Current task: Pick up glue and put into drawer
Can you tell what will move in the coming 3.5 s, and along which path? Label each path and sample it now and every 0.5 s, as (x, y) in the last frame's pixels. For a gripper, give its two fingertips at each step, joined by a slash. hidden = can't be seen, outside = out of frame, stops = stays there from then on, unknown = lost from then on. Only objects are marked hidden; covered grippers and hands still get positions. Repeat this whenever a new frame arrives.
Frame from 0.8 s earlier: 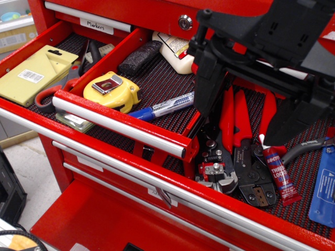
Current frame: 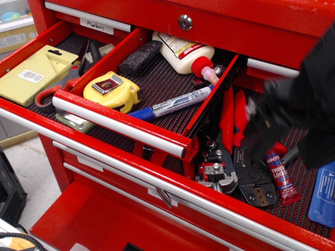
red Loctite glue tube: (279, 172) (279, 172) (279, 172) (279, 173) (285, 168) (261, 154) (211, 141) (160, 128)
black robot gripper: (253, 160)/(309, 168) (261, 168)/(301, 161) (264, 174)/(296, 163) (266, 177)/(290, 167) (273, 172)/(293, 163) (249, 141)/(273, 137) (197, 99)/(230, 102) (146, 57)/(187, 68)

